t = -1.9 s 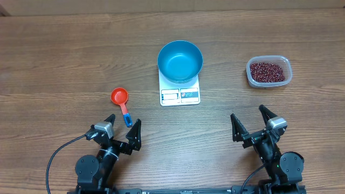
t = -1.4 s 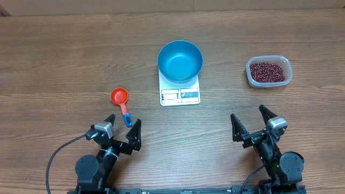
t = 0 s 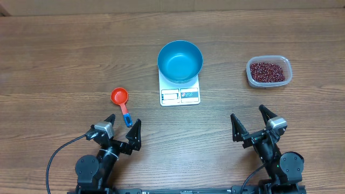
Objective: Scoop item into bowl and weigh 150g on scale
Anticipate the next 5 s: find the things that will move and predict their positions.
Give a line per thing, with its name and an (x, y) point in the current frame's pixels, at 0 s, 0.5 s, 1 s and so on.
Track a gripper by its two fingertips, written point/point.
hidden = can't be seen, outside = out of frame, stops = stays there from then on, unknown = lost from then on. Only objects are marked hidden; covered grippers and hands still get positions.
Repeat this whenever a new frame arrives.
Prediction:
robot's left gripper: (115, 116)/(139, 120) (115, 116)/(139, 120) (115, 116)/(139, 120) (115, 116)/(139, 120) (115, 116)/(139, 120) (115, 116)/(139, 120) (114, 116)/(138, 120) (114, 115)/(138, 120) (110, 123)/(134, 124) (81, 119)/(113, 117) (68, 82)/(105, 78)

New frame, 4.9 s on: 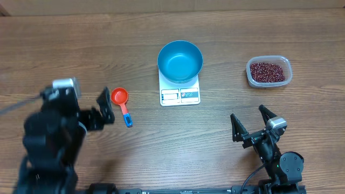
robot's left gripper: (70, 91)/(106, 87) (62, 56)/(101, 52) (77, 60)/(112, 57) (86, 60)/(119, 57) (87, 62)/(119, 59) (86, 57)/(118, 54) (87, 66)/(119, 62) (99, 79)/(128, 75) (111, 96)/(137, 92) (114, 104)/(138, 100) (116, 107)/(139, 103)

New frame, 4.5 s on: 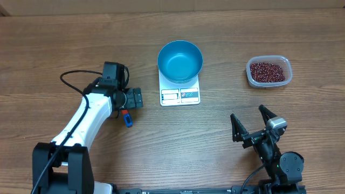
red measuring scoop with blue handle: (122, 104) (121, 104) (121, 104) (121, 104) (123, 103) (125, 100) (128, 97) (133, 91) (143, 84) (149, 84) (151, 86)
robot's left gripper: (114, 104)/(138, 100) (116, 107)/(139, 103) (117, 105)/(138, 101) (117, 103)/(135, 100) (121, 105)/(132, 103) (125, 105)/(129, 104) (127, 105)/(129, 104) (133, 92)/(136, 90) (149, 84)/(152, 83) (153, 90)/(155, 88) (157, 92)/(159, 89)
robot's right gripper: (233, 115)/(259, 106) (233, 115)/(259, 106) (233, 115)/(259, 106) (233, 115)/(259, 106) (233, 115)/(259, 106) (233, 115)/(259, 106) (233, 115)/(259, 106) (233, 115)/(259, 106) (233, 115)/(259, 106) (234, 114)/(250, 110) (232, 116)/(242, 113)

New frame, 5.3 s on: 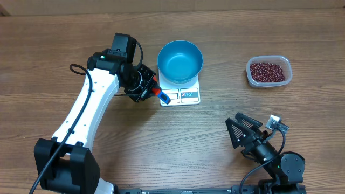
red measuring scoop with blue handle: (153, 87) (152, 86) (152, 86) (152, 86) (151, 87) (152, 86) (153, 84) (157, 83) (156, 84) (155, 84) (158, 79)
robot's left gripper: (158, 91)/(159, 89) (157, 91)/(159, 88) (157, 91)/(158, 88) (157, 91)/(158, 88) (157, 91)/(158, 88) (157, 90)/(158, 87) (156, 87)/(158, 84) (160, 84)/(162, 81) stops
robot's right gripper: (227, 120)/(236, 114) (220, 117)/(231, 111) (196, 110)/(208, 101) (170, 99)/(183, 91) (160, 95)/(171, 88) (157, 93)/(165, 87) (158, 92)/(165, 89) (158, 90)/(165, 89) (161, 86)/(166, 85) (161, 87)/(165, 87) (163, 87)/(164, 87)

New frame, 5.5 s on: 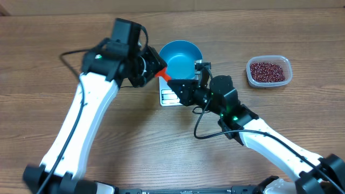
red measuring scoop with blue handle: (161, 73) (189, 74) (216, 75) (235, 76) (243, 75) (251, 74) (250, 75) (250, 72) stops
robot's left gripper: (153, 74)/(165, 63) (131, 82)/(160, 73) (141, 84)/(173, 85) (151, 83)/(181, 88) (161, 81)/(185, 86) (176, 86)/(176, 86) (183, 87)/(183, 87) (182, 88)/(182, 88) (182, 89)/(182, 90) stops
robot's right gripper: (171, 82)/(171, 82) (200, 86)/(200, 86) (228, 90)/(228, 90) (241, 91)/(241, 91) (245, 90)/(245, 90) (254, 88)/(254, 88) (252, 86)/(252, 86) stops

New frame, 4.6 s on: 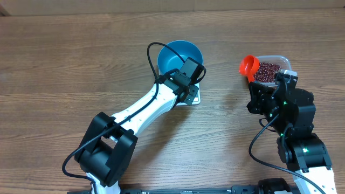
robot's left gripper: (184, 89)/(184, 89) (184, 92)/(184, 92) (184, 92)/(184, 92) (184, 93)/(184, 93) (184, 93)/(184, 93) (185, 86)/(185, 86) (167, 98)/(167, 98) (159, 95)/(160, 95) (147, 85)/(174, 98) (149, 87)/(176, 99) (150, 80)/(175, 96)

